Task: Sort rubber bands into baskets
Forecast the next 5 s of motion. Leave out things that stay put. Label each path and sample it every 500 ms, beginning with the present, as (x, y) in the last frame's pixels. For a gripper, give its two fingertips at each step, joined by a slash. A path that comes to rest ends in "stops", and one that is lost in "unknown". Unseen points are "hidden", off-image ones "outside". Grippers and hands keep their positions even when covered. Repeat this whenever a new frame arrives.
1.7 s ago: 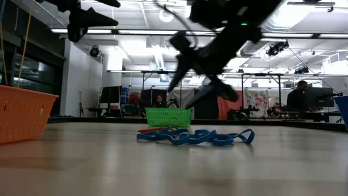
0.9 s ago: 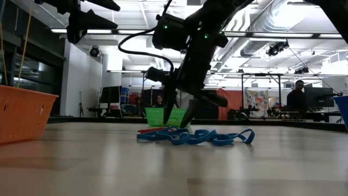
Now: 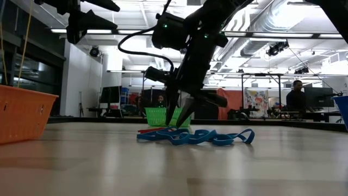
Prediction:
red rubber band: (156, 131) (160, 128) (164, 126) hidden hidden hidden hidden hidden hidden hidden hidden
robot's right gripper: (169, 125)/(176, 128) (164, 132)/(172, 134) (173, 121)/(174, 121) (171, 74)/(171, 74) (189, 34)/(189, 34) outside outside outside outside outside outside

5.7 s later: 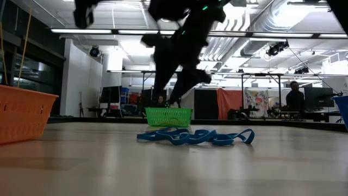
robot's left gripper: outside outside (78, 50)/(84, 35) (75, 50)/(81, 34) (75, 51)/(81, 35) (75, 51)/(81, 35) (76, 54)/(82, 39) (81, 54)/(87, 40) stops
robot's right gripper: (157, 96)/(171, 103) (152, 116)/(163, 117) (170, 110)/(179, 110) (163, 116)/(175, 117) (166, 131)/(175, 131) (179, 111)/(179, 111) (227, 65)/(227, 65) outside outside outside outside

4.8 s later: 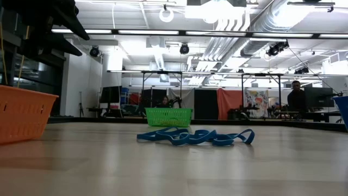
blue rubber band: (236, 137) (236, 137) (236, 137) (241, 134) (224, 95) (127, 14) hidden hidden hidden hidden hidden
robot's right gripper: outside outside (241, 109)/(242, 113) (248, 149)/(240, 143) (247, 98)/(247, 98) (99, 35)/(99, 35) outside outside (123, 56)/(127, 72) (170, 104)/(172, 108) (171, 126)/(170, 126)

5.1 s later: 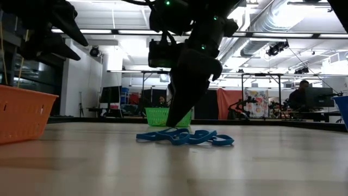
blue rubber band: (158, 134) (158, 134) (158, 134) (159, 134) (116, 63) hidden hidden hidden hidden hidden hidden
robot's right gripper: (171, 126)/(171, 126) (180, 128)/(178, 128) (172, 127)/(171, 127) (175, 139)/(173, 138) (141, 77)/(141, 77) outside (22, 34)/(22, 34) (1, 5)/(33, 44) (172, 82)/(173, 94) (169, 116)/(179, 121) (177, 127)/(182, 127)

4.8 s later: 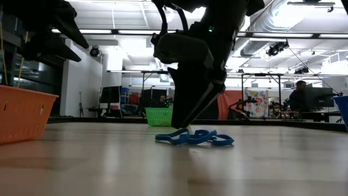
blue rubber band: (173, 137) (173, 137) (176, 137) (96, 37) (35, 23) (7, 21) hidden hidden hidden hidden hidden
blue rubber band: (197, 138) (197, 138) (197, 138) (197, 138) (197, 138) (197, 138) (197, 138) (197, 138) (197, 138) (197, 138) (166, 125)
blue rubber band: (214, 138) (214, 138) (214, 138) (214, 138) (214, 138) (214, 138) (214, 138) (214, 138) (214, 138) (211, 139) (205, 138)
robot's left gripper: (81, 59)/(88, 48) (81, 59)/(88, 48) (82, 59)/(89, 48) (82, 60)/(88, 48) (82, 60)/(89, 48) (81, 60)/(88, 48) (81, 60)/(88, 48) (81, 61)/(88, 50) (80, 70)/(88, 60) stops
robot's right gripper: (175, 127)/(182, 127) (183, 130)/(186, 130) (181, 132)/(181, 132) (106, 19)/(106, 19) (32, 18)/(32, 18) (8, 28)/(19, 40) (127, 96)/(139, 106) (192, 96)/(199, 106) (185, 130)/(182, 127) (188, 148)/(184, 144) (155, 116)/(155, 116)

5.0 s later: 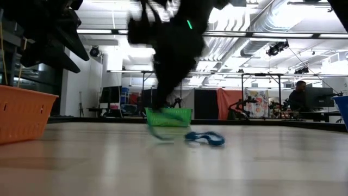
blue rubber band: (166, 125) (78, 34) hidden hidden hidden hidden hidden hidden hidden hidden hidden
blue rubber band: (205, 138) (209, 137) (209, 137) (209, 137) (209, 137) (199, 130) (148, 93) (97, 57) (55, 38) (26, 47) (2, 54)
robot's left gripper: (80, 71)/(88, 60) (80, 71)/(88, 60) (80, 71)/(88, 60) (80, 71)/(88, 60) (80, 71)/(88, 61) (82, 70)/(90, 60) (86, 65)/(94, 53) outside outside (99, 1)/outside (99, 1)/outside
robot's right gripper: (155, 116)/(155, 116) (84, 20)/(84, 20) (2, 29)/(2, 29) outside/(18, 47) (172, 101)/(175, 105) (190, 129)/(199, 130) (198, 139)/(200, 138) (94, 31)/(94, 32) (14, 11)/(14, 11) outside outside

